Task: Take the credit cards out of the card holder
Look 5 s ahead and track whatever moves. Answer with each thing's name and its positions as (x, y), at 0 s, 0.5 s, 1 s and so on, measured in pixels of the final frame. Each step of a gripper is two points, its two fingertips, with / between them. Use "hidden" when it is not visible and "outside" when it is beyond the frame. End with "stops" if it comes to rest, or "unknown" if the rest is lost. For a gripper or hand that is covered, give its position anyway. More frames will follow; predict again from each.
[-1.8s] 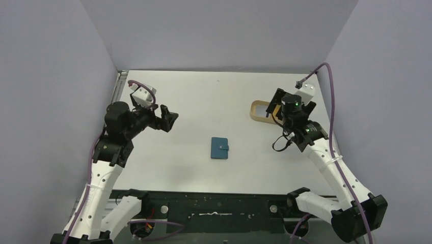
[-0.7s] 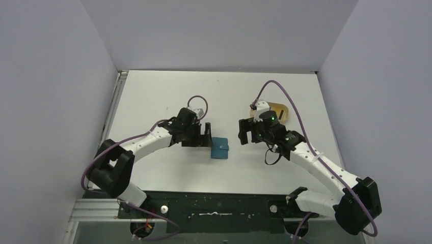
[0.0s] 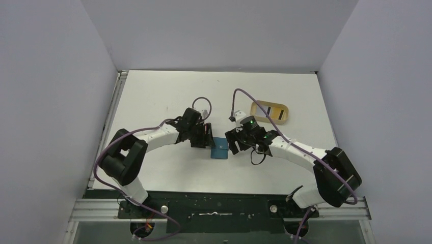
blue card holder: (219, 148) (219, 148) (217, 146) (223, 144) (226, 142) (224, 142) (223, 142) (223, 142) (225, 142) (228, 141) (231, 142)
robot's left gripper: (207, 147)/(215, 146) (209, 146)/(215, 145) (211, 144)/(216, 143) (216, 141)/(216, 141) (219, 141)/(219, 141) (216, 142)/(216, 142) (216, 142)/(216, 142) (216, 142)/(216, 142) (215, 143)/(215, 143) (206, 145)/(217, 143) (213, 147)/(222, 141)
robot's right gripper: (230, 147)/(242, 140) (221, 150)/(229, 143) (220, 144)/(220, 143) (226, 142)/(226, 142) (237, 135)/(237, 135) (230, 128)/(240, 127) (220, 142)/(232, 136) (229, 140)/(234, 138) (235, 139)/(235, 139) (237, 131)/(237, 131) (236, 130)/(236, 130)

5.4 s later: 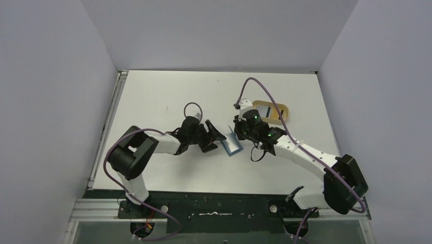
blue card holder: (232, 144) (236, 141) (238, 138) (232, 139) (228, 139) (226, 139) (223, 138) (223, 138) (223, 138) (222, 140) (221, 141)
robot's left gripper: (218, 145)/(226, 138) (219, 146)/(226, 139) (220, 144)/(227, 139) (224, 141)/(227, 140) (217, 137)/(220, 134) (215, 137)/(216, 136) (209, 135)/(211, 133) (208, 134)/(208, 134) stops
robot's right gripper: (235, 130)/(235, 130) (253, 130)/(253, 130) (253, 135)/(266, 135) (247, 136)/(261, 136) (244, 139)/(257, 138) (242, 137)/(255, 137) (241, 136)/(253, 135) (240, 135)/(253, 135) (239, 135)/(252, 135) (229, 117)/(246, 113) (211, 132)/(225, 129)

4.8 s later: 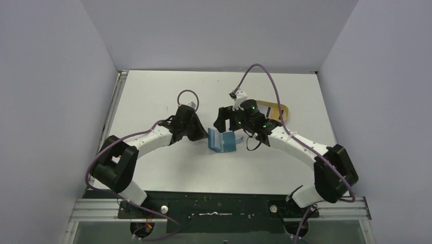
robot's right gripper: (215, 123)/(229, 119) (206, 136)/(220, 133) (205, 141)/(219, 135) (207, 141)/(221, 134) (222, 143)/(237, 136) (242, 127)/(260, 124) (211, 137)/(223, 136) (210, 138)/(220, 139) (211, 142)/(224, 143) (208, 138)/(220, 142) (210, 136)/(218, 142)

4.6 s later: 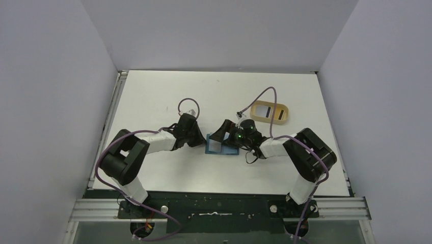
light grey credit card: (215, 144) (215, 145) (214, 145) (217, 146) (221, 147) (226, 148) (242, 130) (258, 110) stops
robot's right gripper: (209, 138)/(220, 142) (209, 134)/(216, 140) (203, 137)/(212, 142) (208, 139)/(218, 144) (217, 147)/(220, 149) (224, 150)/(225, 150) (255, 109)/(255, 109) (260, 104)/(260, 104) (260, 110)/(260, 110) (258, 113)/(261, 114) (260, 105)/(268, 107)

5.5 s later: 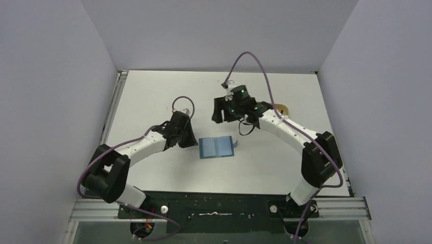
robot's left gripper: (197, 144)/(197, 144) (195, 149)/(200, 148) (204, 146)/(209, 142) (201, 148)/(204, 146) (201, 147)/(201, 146) (201, 148)/(202, 147) (204, 146)/(204, 146) (201, 146)/(202, 145) (201, 146)/(201, 146) (199, 145)/(199, 145) (199, 143)/(199, 143)
robot's right gripper: (214, 117)/(225, 115) (208, 138)/(219, 135) (211, 142)/(221, 142) (209, 141)/(219, 140) (209, 141)/(218, 140) (209, 141)/(218, 140) (209, 141)/(218, 141) (208, 141)/(217, 141) (208, 141)/(217, 141) (205, 147)/(217, 144) (216, 150)/(229, 144)

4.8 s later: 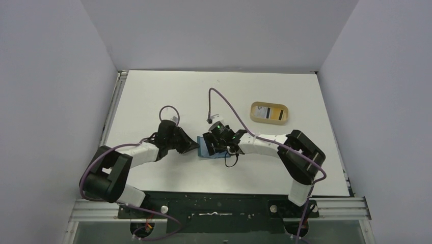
robot's left gripper: (199, 145)/(199, 145) (198, 138)/(198, 138) (199, 142)/(199, 142) (198, 147)/(198, 147) (197, 148)/(197, 148) (197, 148)/(197, 148) (196, 149)/(196, 149) (195, 149)/(195, 149) (193, 143)/(193, 143) (192, 146)/(192, 146) (191, 152)/(191, 152)
robot's right gripper: (210, 150)/(222, 145) (231, 143)/(245, 138) (208, 145)/(221, 138) (199, 148)/(212, 142) (203, 153)/(216, 146) (226, 145)/(240, 138) (205, 134)/(218, 128) (185, 151)/(194, 147) (193, 152)/(206, 145) (197, 153)/(210, 146) (199, 137)/(213, 132)

